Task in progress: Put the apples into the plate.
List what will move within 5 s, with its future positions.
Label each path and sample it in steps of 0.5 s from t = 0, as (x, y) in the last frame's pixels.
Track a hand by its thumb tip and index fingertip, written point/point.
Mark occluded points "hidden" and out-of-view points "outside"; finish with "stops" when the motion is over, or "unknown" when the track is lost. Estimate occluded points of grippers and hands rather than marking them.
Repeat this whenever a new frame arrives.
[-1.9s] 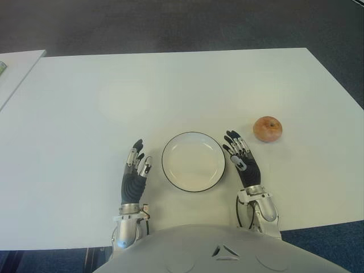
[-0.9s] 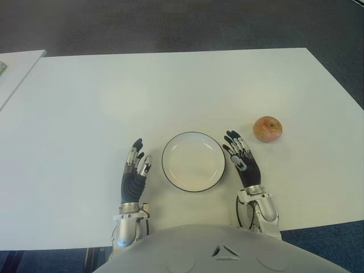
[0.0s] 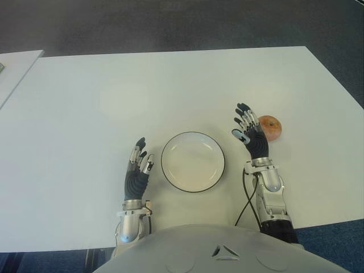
right robot hand: (232, 131)/(242, 104) (220, 121)/(235, 73) (211, 106)/(211, 59) (222, 102)/(220, 64) (240, 109)/(238, 77) (247, 115)/(246, 84) (249, 119)/(250, 89) (252, 123)/(254, 93) (253, 126)/(256, 96) (252, 130)/(255, 100) (252, 134)/(255, 103)

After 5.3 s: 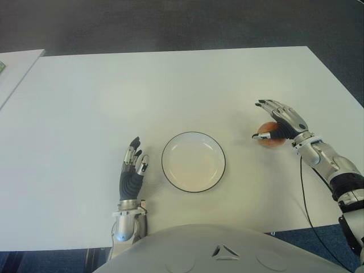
right robot hand: (252, 136)/(255, 104) (250, 140)/(254, 107) (250, 140)/(255, 108) (250, 138)/(257, 106) (249, 137)/(256, 105) (247, 138)/(253, 105) (250, 143)/(252, 110) (253, 149)/(253, 114) (255, 149)/(256, 121) (255, 149)/(259, 127) (255, 149)/(260, 128)

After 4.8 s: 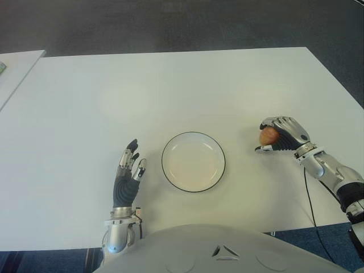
red apple: (274, 137) (273, 136) (273, 136) (273, 136) (272, 136) (272, 125) (261, 120) (252, 117) (230, 128) (209, 141) (202, 150)
right robot hand: (255, 150)/(260, 129) (254, 148)/(260, 128) (254, 148)/(260, 127) (254, 147)/(260, 127) (253, 149)/(258, 128) (254, 140)/(258, 116) (244, 138)/(248, 112) (236, 137)/(237, 108) (217, 150)/(214, 120) (199, 164)/(192, 133) (193, 173)/(185, 144)

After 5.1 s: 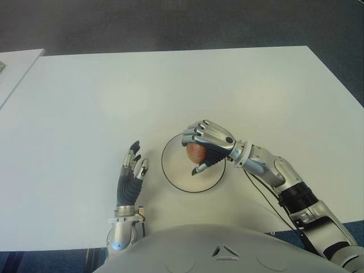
red apple: (201, 151) (201, 154) (201, 158) (204, 161) (208, 167) (209, 167) (210, 165) stops
right robot hand: (192, 175)/(184, 146) (194, 177)/(184, 149) (195, 181)/(184, 152) (195, 183)/(181, 151) (196, 186)/(173, 148) (195, 187)/(172, 148) (194, 185)/(172, 147) (203, 148)/(187, 117) (217, 121)/(205, 97) (241, 118)/(227, 102) (266, 115)/(248, 107)

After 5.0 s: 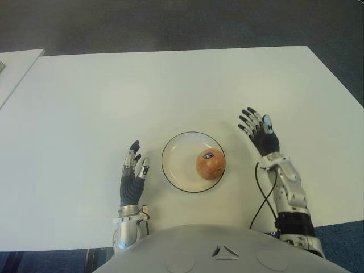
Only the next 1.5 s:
right robot hand: (266, 115)/(248, 107) (250, 136)/(241, 120) (239, 137)/(236, 118) (238, 136)/(236, 116)

